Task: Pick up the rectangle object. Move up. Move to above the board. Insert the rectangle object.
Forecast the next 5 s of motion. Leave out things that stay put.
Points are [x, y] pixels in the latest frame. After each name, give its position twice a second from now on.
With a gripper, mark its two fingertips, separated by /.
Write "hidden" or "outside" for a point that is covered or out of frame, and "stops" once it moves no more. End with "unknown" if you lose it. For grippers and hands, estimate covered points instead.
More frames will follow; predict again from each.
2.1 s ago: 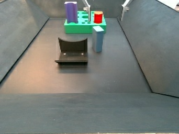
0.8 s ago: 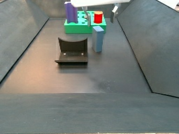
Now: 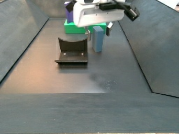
blue rectangular block: [98, 39] [98, 38] [99, 36] [100, 29] [101, 18] [103, 6] hidden hidden hidden hidden hidden
gripper: [90, 40]/[106, 36] [95, 37]/[102, 36] [95, 35]/[102, 34] [95, 28]/[103, 27] [96, 16]/[104, 15] outside outside outside outside outside outside

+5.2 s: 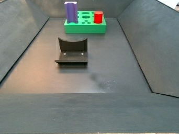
blue rectangular block: hidden hidden hidden hidden [87, 1] [82, 1] [78, 2] [76, 2] [74, 3] [75, 3] [75, 4]
gripper: outside outside outside outside outside outside outside outside/[76, 2] [75, 0]/[75, 3] [74, 1]/[74, 4] [75, 2]/[75, 4]

